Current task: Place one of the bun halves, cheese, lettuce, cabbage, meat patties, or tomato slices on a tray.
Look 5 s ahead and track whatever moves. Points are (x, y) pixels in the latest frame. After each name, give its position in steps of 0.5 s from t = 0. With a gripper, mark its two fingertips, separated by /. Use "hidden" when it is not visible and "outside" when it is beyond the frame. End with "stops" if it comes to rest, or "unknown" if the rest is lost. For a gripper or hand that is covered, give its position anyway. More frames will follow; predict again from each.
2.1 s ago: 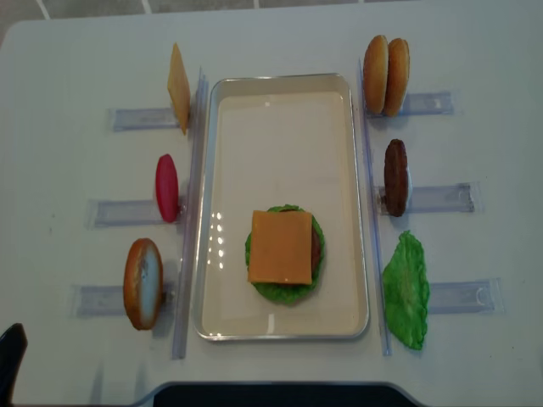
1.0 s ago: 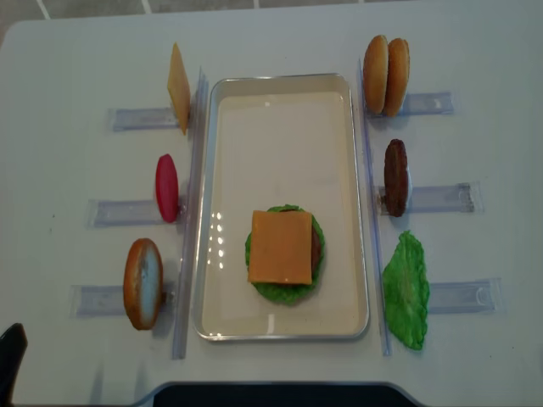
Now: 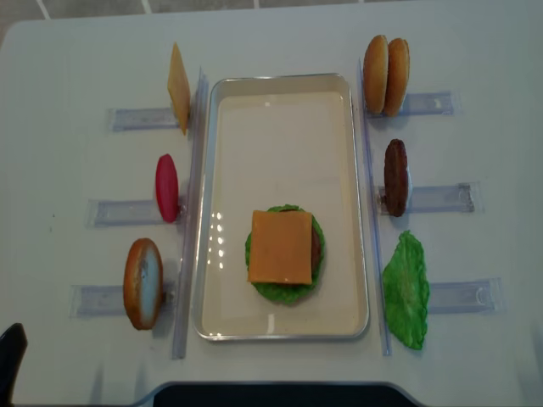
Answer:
right black gripper: outside outside outside outside outside outside outside (371, 9)/(406, 11) (369, 22)/(404, 24) (366, 42)/(400, 43) (363, 57)/(396, 58)

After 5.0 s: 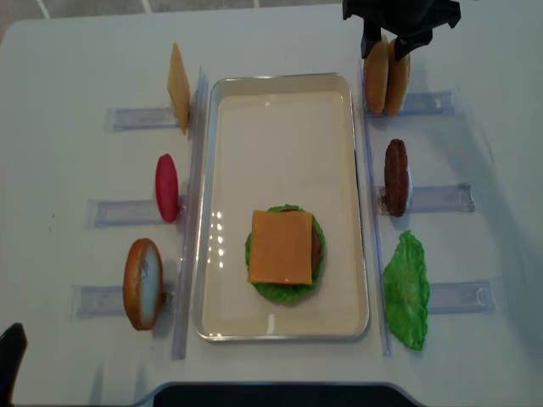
sesame top bun half: (376, 75) (376, 75) (375, 74) (372, 72) (369, 71) (366, 67) (359, 60) (353, 52) (342, 79) (315, 142) (299, 176)
right black gripper: (363, 57)/(396, 58) (360, 55)/(393, 57) (358, 55)/(390, 56) (358, 57)/(386, 58) (357, 59)/(383, 59) (356, 59)/(379, 58) (350, 50)/(375, 50) (345, 41)/(371, 42) (337, 68)/(361, 70) (314, 133)/(337, 135) (299, 168)/(321, 171)

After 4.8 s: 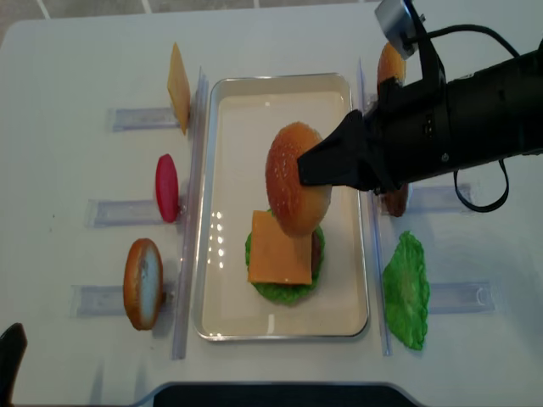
sesame top bun half: (299, 179) (299, 172) (295, 189) (280, 212) (272, 227) (270, 230) (270, 232) (271, 233) (274, 233) (279, 233) (283, 235)
right black gripper: (300, 172)/(322, 175) (299, 164)/(321, 167) (293, 177)/(315, 181) (276, 200)/(298, 203) (269, 215)/(290, 218) (267, 218)/(288, 220) (267, 219)/(289, 221) (268, 220)/(290, 223) (270, 220)/(295, 223) (272, 218)/(308, 225) (273, 218)/(315, 225)

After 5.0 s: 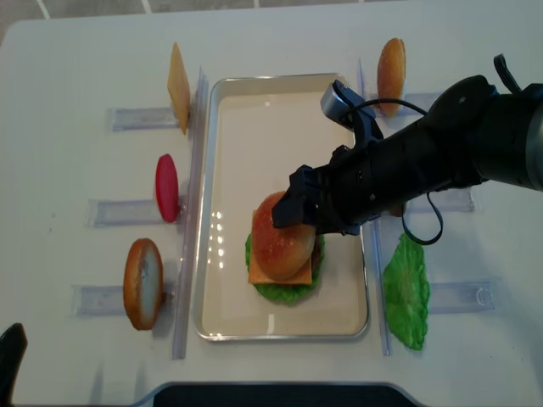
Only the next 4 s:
right black gripper: (273, 218)/(316, 226) (289, 205)/(326, 209) (302, 169)/(338, 171) (358, 105)/(402, 111) (455, 80)/(504, 88) (521, 97)/(540, 106) outside outside outside

